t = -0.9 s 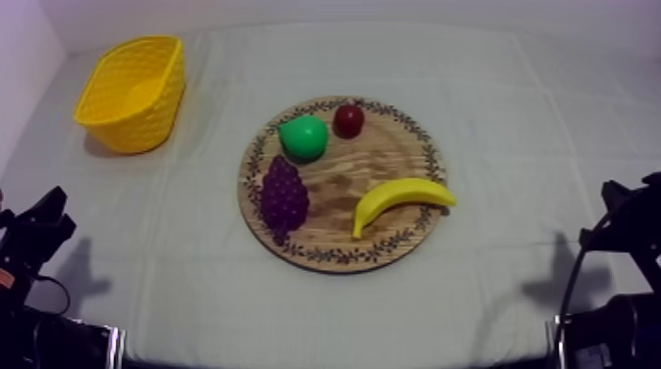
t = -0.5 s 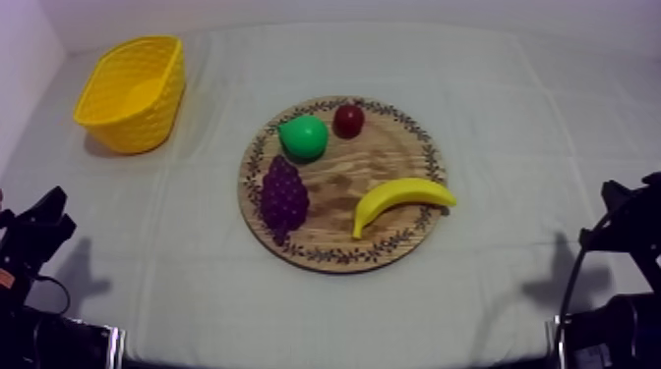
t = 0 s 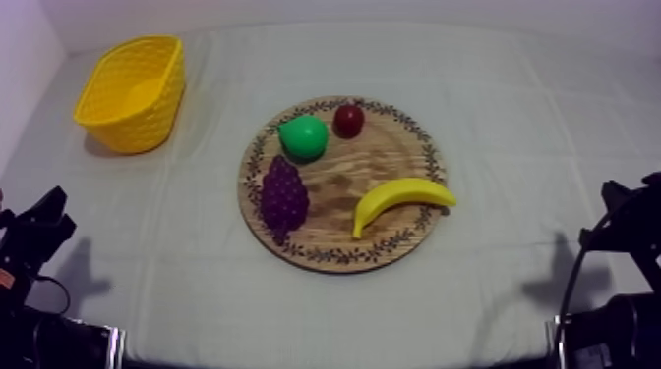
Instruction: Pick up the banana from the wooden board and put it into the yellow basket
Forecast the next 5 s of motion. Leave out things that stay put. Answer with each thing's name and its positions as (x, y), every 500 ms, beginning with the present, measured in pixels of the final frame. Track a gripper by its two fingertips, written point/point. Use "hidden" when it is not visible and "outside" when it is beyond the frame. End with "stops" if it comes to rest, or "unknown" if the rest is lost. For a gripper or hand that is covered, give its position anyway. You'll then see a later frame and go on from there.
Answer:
robot's left gripper: (63, 194)/(63, 194) (63, 194)/(63, 194) (63, 194)/(63, 194) (58, 162)/(58, 162) (100, 44)/(100, 44) (252, 6)/(252, 6) (332, 114)/(332, 114) (331, 129)/(368, 168) (328, 132)/(379, 193) (347, 150)/(388, 206) (361, 163)/(398, 211)

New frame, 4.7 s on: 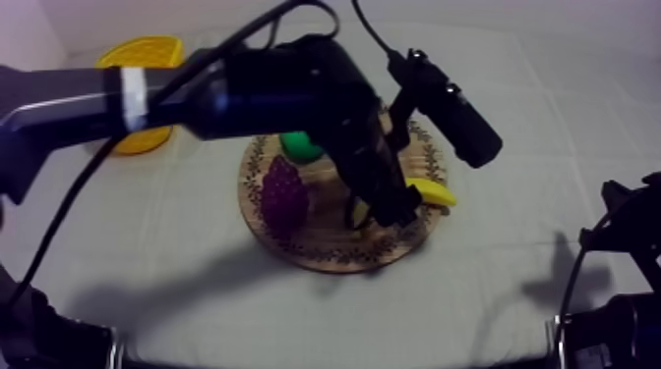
yellow banana: (400, 197) (400, 197) (400, 194) (381, 156) (306, 49) (163, 27) (137, 50) (129, 81) (133, 89) (139, 93) (140, 95)
robot's left gripper: (357, 158)/(396, 211) (360, 165)/(394, 210) (371, 188)/(391, 217) (368, 169)/(385, 190) (280, 59)/(302, 75) (153, 26)/(175, 34) (117, 56)/(137, 59) (119, 89)/(138, 91) (115, 89)/(141, 91) (131, 68)/(136, 67) (110, 91)/(114, 92)

